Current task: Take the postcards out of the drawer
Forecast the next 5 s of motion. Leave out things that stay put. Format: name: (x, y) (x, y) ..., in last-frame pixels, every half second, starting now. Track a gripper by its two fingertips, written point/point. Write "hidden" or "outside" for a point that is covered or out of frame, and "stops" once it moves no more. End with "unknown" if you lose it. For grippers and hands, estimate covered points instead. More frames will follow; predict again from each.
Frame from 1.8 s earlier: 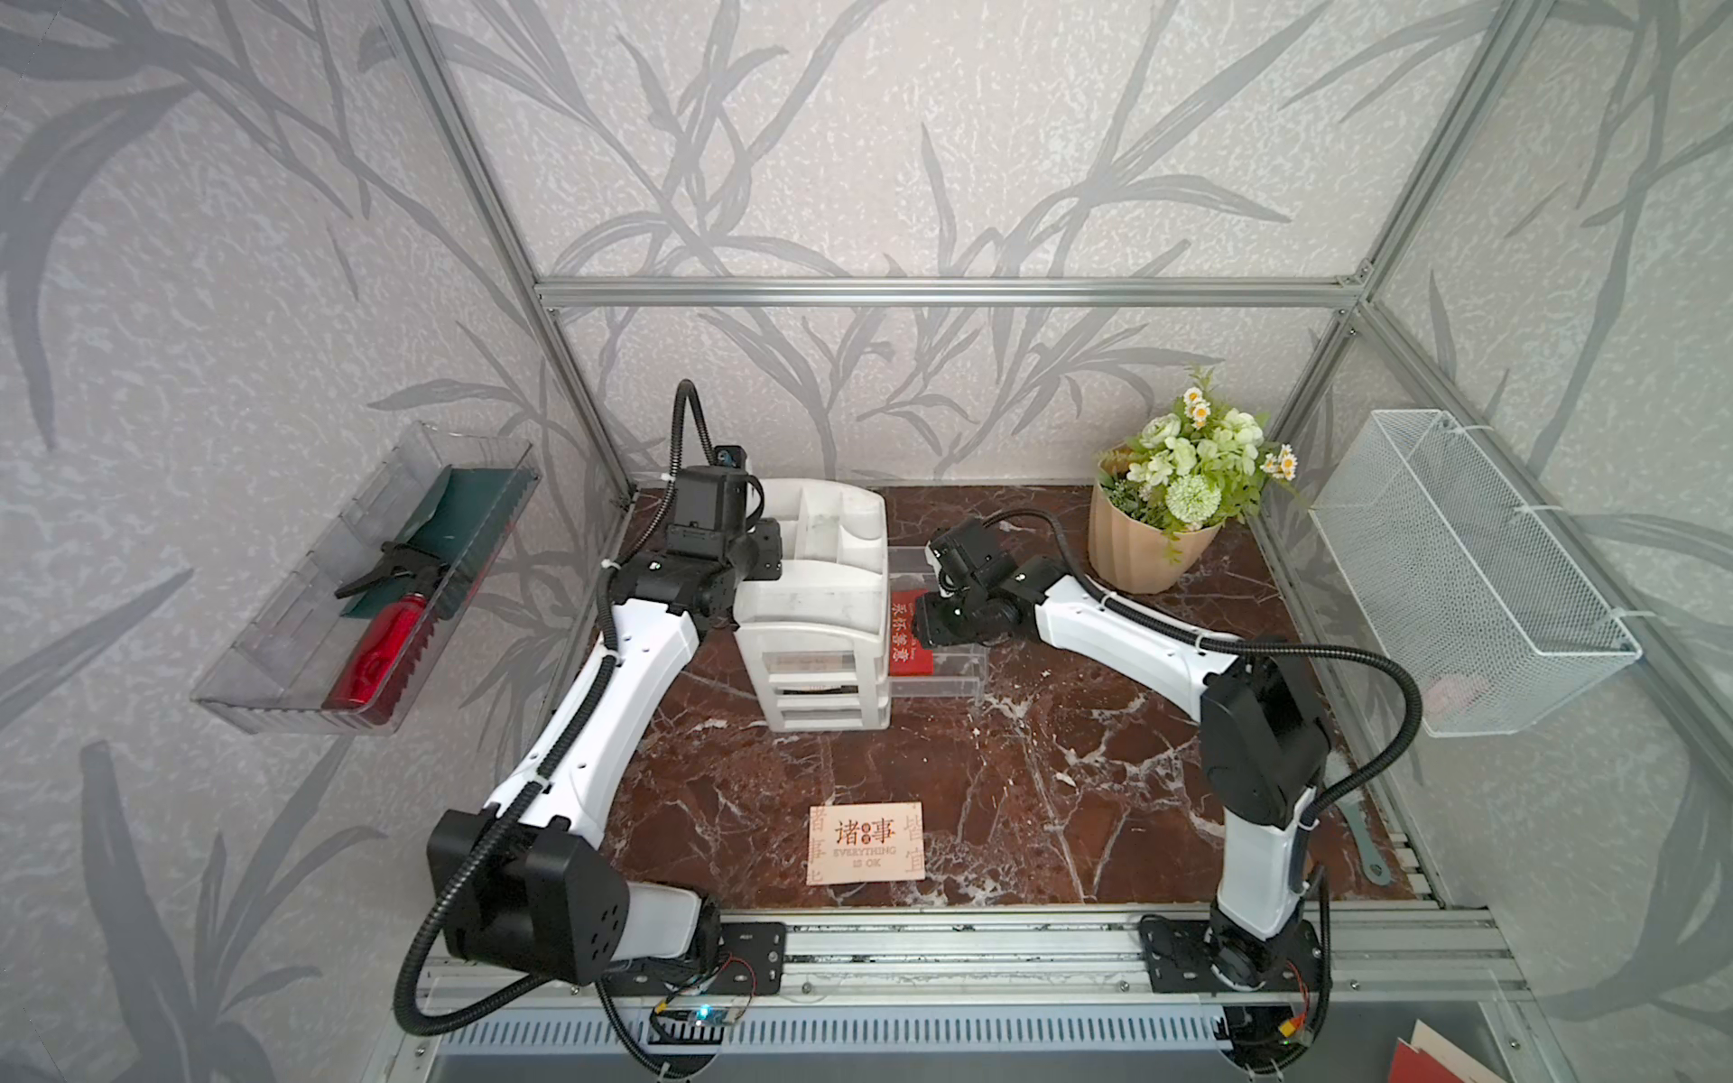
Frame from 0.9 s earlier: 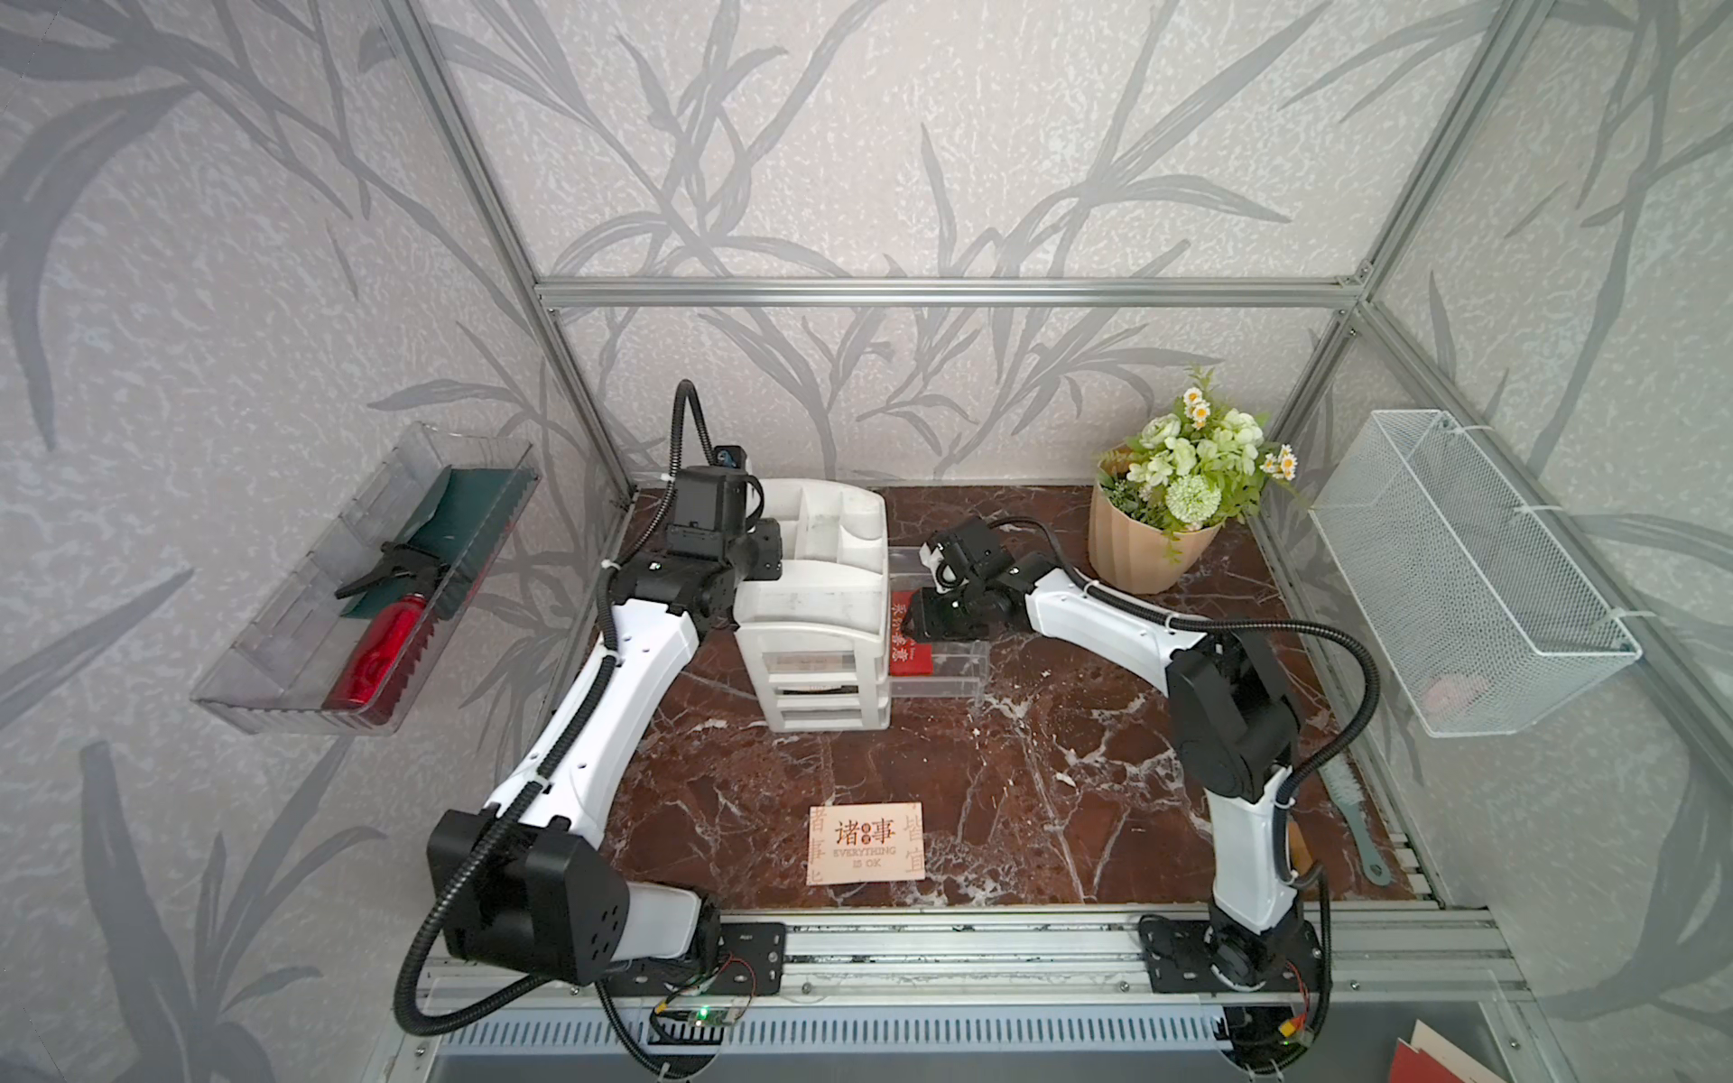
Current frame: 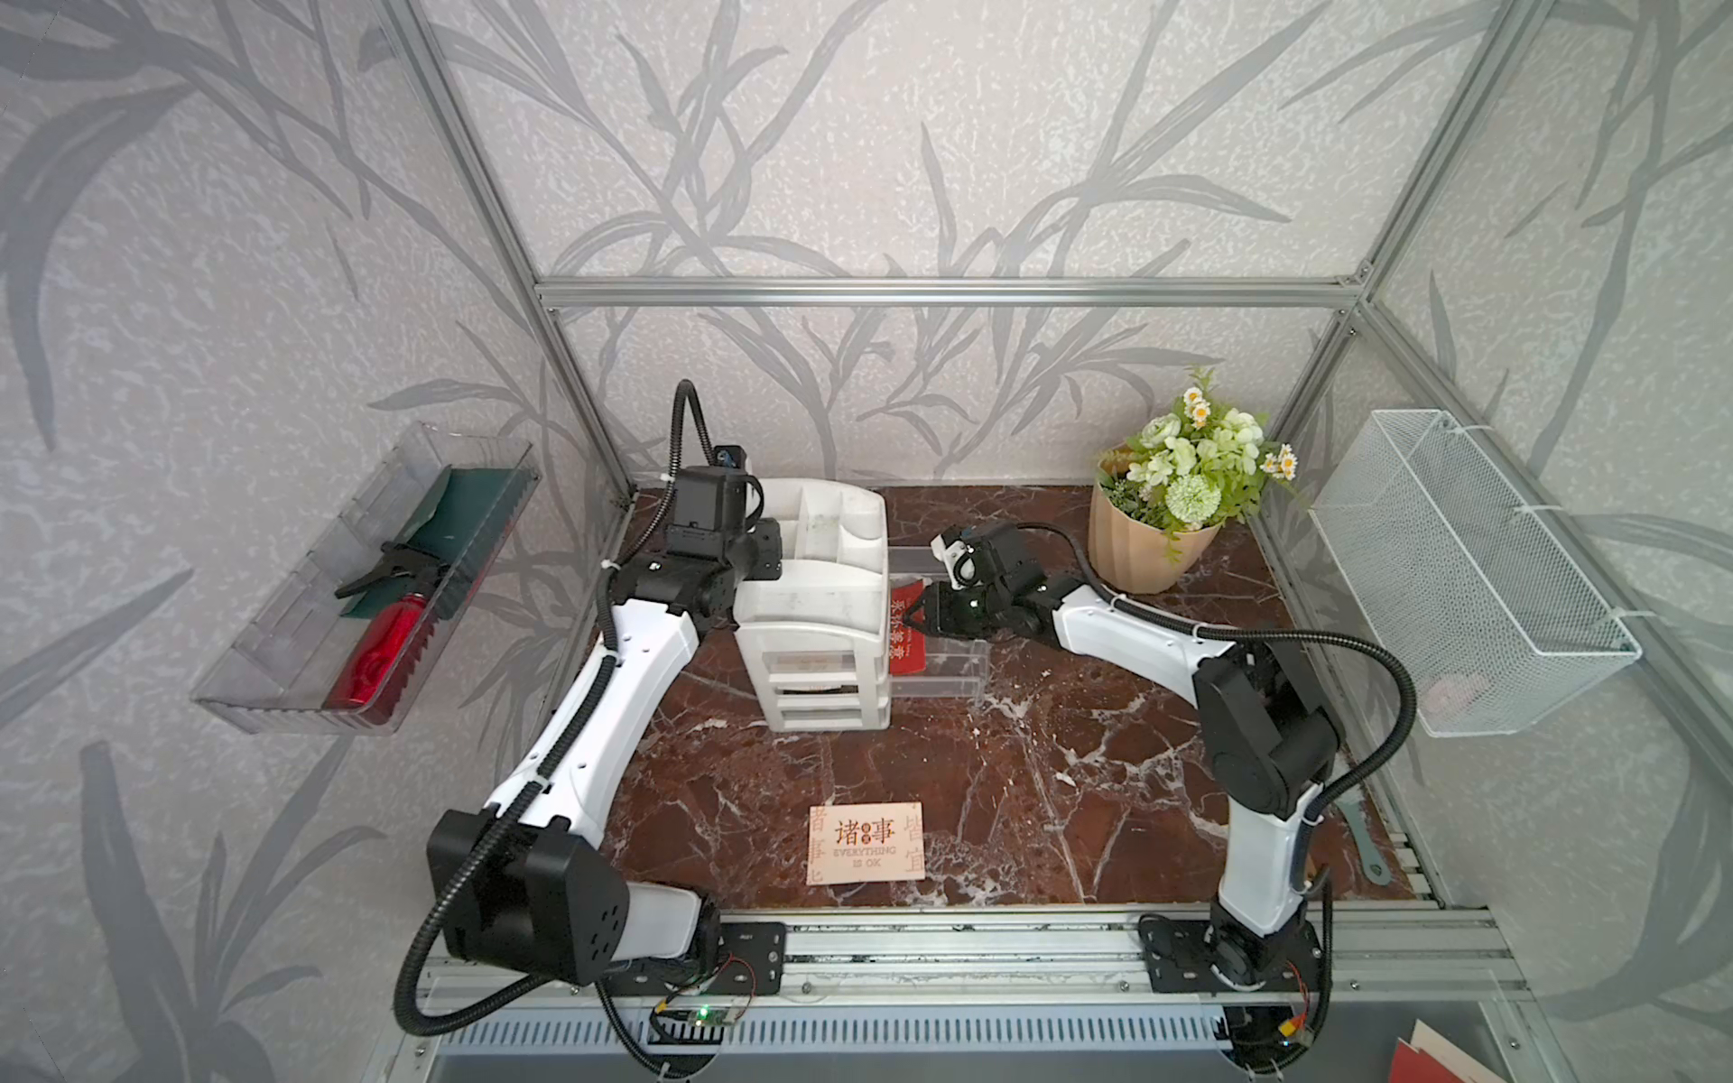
red postcard: (899, 631) (899, 630) (899, 628) (899, 628) (903, 624) (934, 593) (985, 585) (978, 681) (971, 710) stops
left gripper: (777, 569)/(777, 536) (777, 569)/(777, 536) (777, 569)/(777, 536) (777, 569)/(777, 536) (779, 571)/(779, 538) (772, 556)/(772, 524) (815, 560)/(822, 525) (868, 649)/(881, 626) (905, 682)/(919, 663) (932, 694)/(941, 680) (937, 691)/(941, 682)
right gripper: (904, 623)/(907, 604) (906, 624)/(908, 609) (907, 625)/(909, 613) (905, 624)/(908, 613) (908, 619)/(911, 610) (942, 587)/(945, 579) (990, 580)/(993, 572) (984, 668)/(984, 660) (974, 696)/(974, 688) stops

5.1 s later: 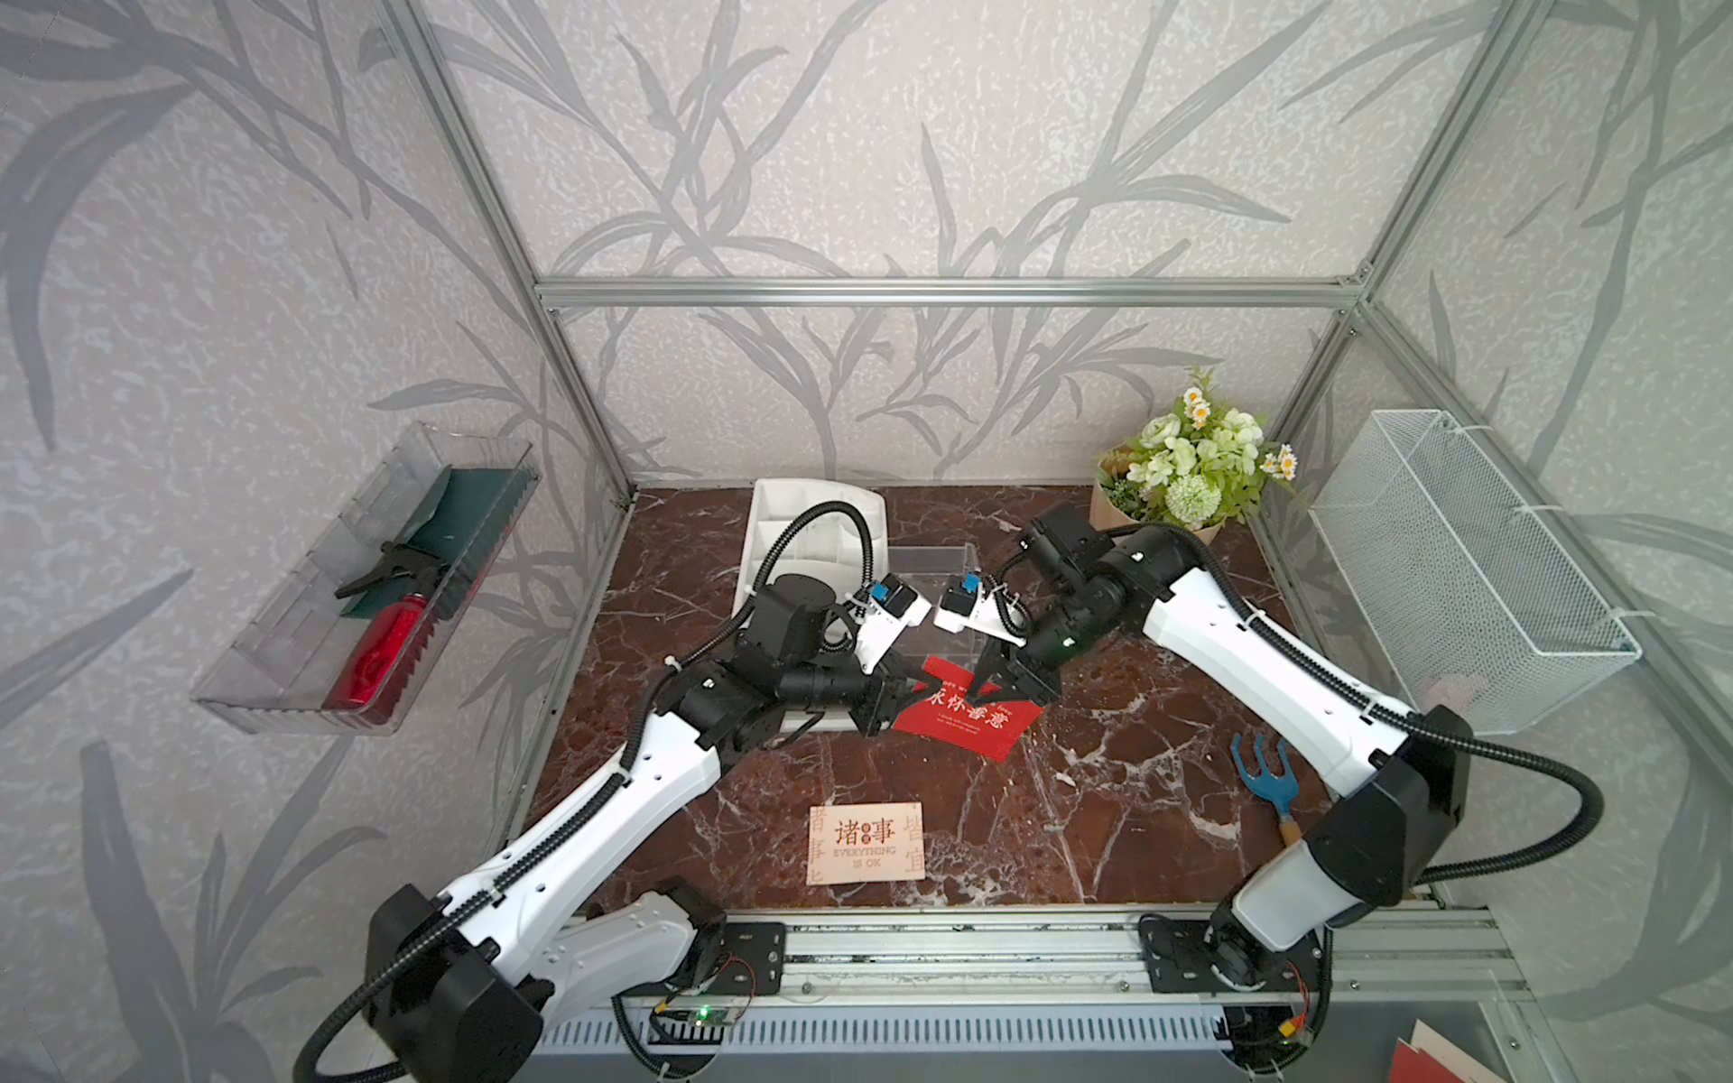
red postcard: (967, 707) (967, 680) (977, 653) (984, 638) (992, 652) (1004, 682) (1003, 766) (994, 815) (988, 826) stops
left gripper: (937, 690)/(940, 682) (941, 666)/(944, 657) (951, 643)/(954, 635) (953, 626)/(956, 620) (929, 618)/(936, 604) (892, 605)/(902, 585) (823, 601)/(832, 575) (802, 611)/(810, 584) stops
right gripper: (969, 704)/(967, 690) (1014, 654)/(1003, 641) (1024, 655)/(1014, 637) (1017, 638)/(1011, 624) (1021, 643)/(1018, 635) (1032, 672)/(1029, 664) (1026, 751)/(1026, 743) (1014, 801)/(1014, 793) (1005, 807)/(1005, 796) (1021, 820)/(1021, 804) (1032, 818)/(1032, 801)

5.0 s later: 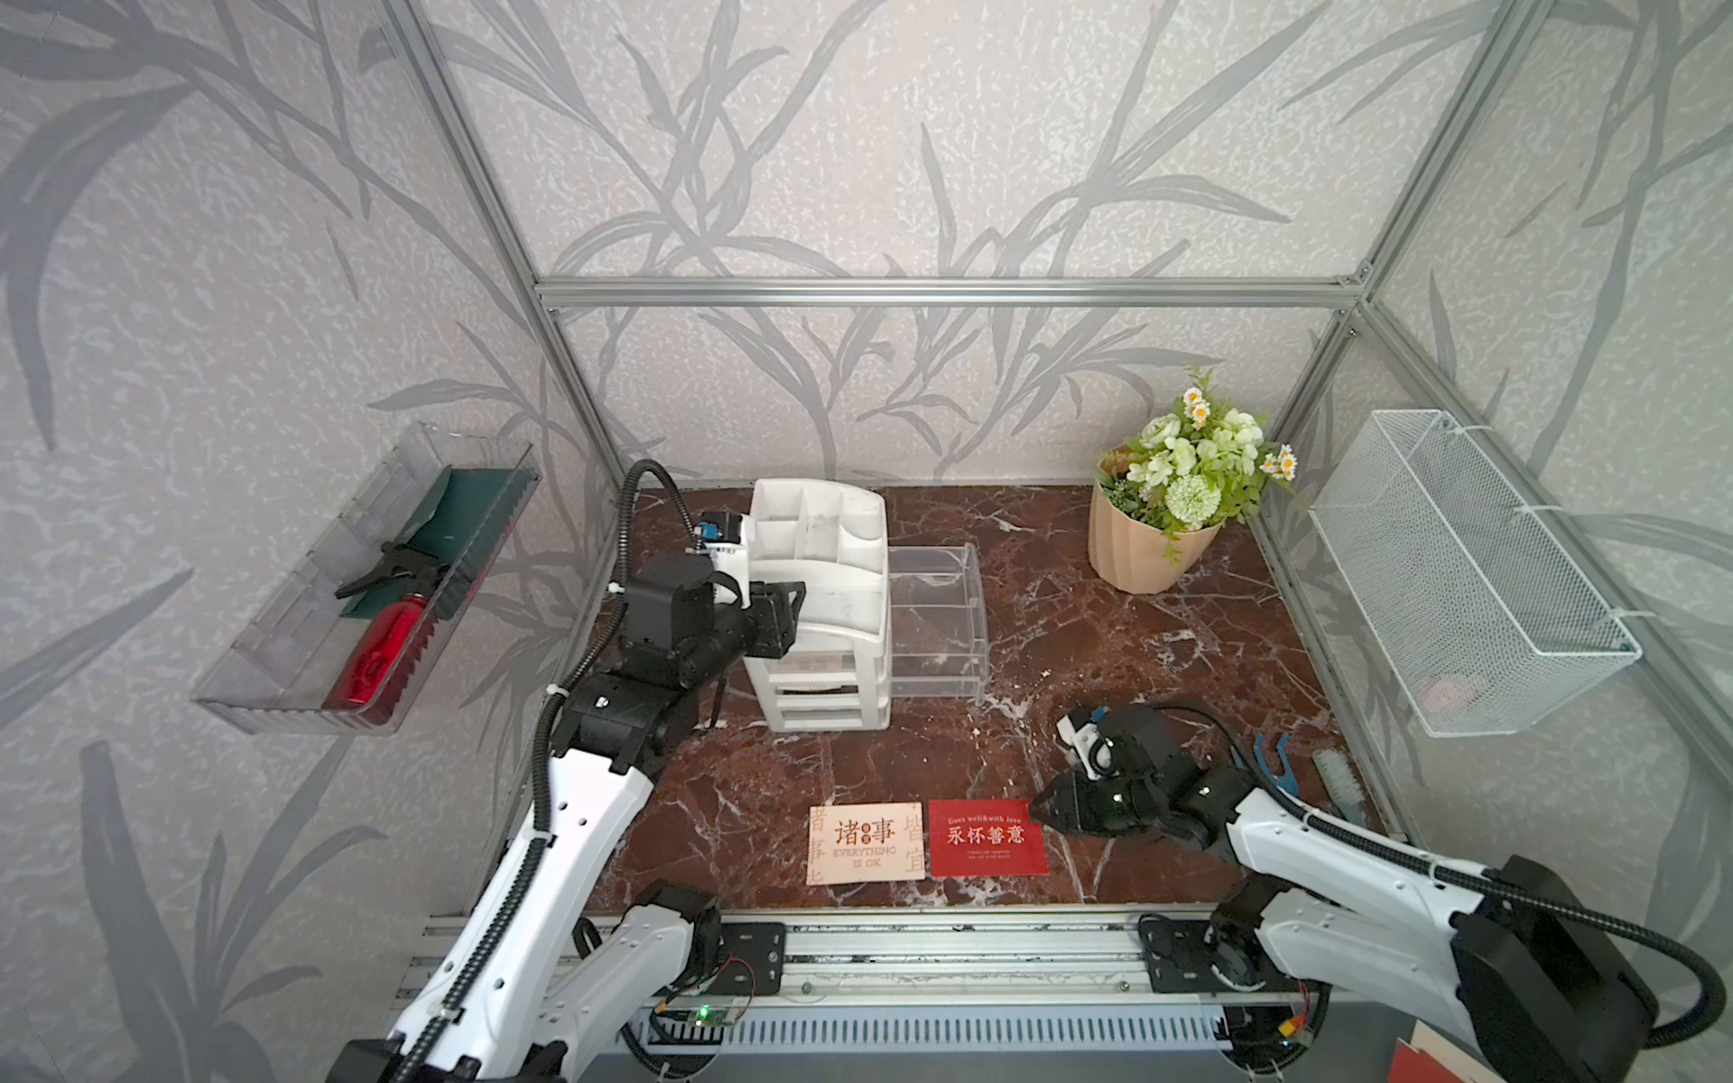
clear plastic drawer: (931, 620) (931, 620) (931, 620) (931, 620) (931, 620) (931, 620) (905, 623) (875, 625) (836, 625) (822, 625) (818, 625)
left gripper: (796, 609)/(804, 582) (780, 595)/(788, 564) (763, 581)/(767, 549) (748, 577)/(751, 547) stops
right gripper: (1032, 818)/(1032, 801) (1027, 775)/(1025, 761) (1021, 723)/(1018, 712) (1016, 673)/(1014, 663) (996, 646)/(996, 638) (991, 639)/(991, 628) (961, 640)/(961, 631) (928, 642)/(928, 634) (893, 642)/(893, 634) stops

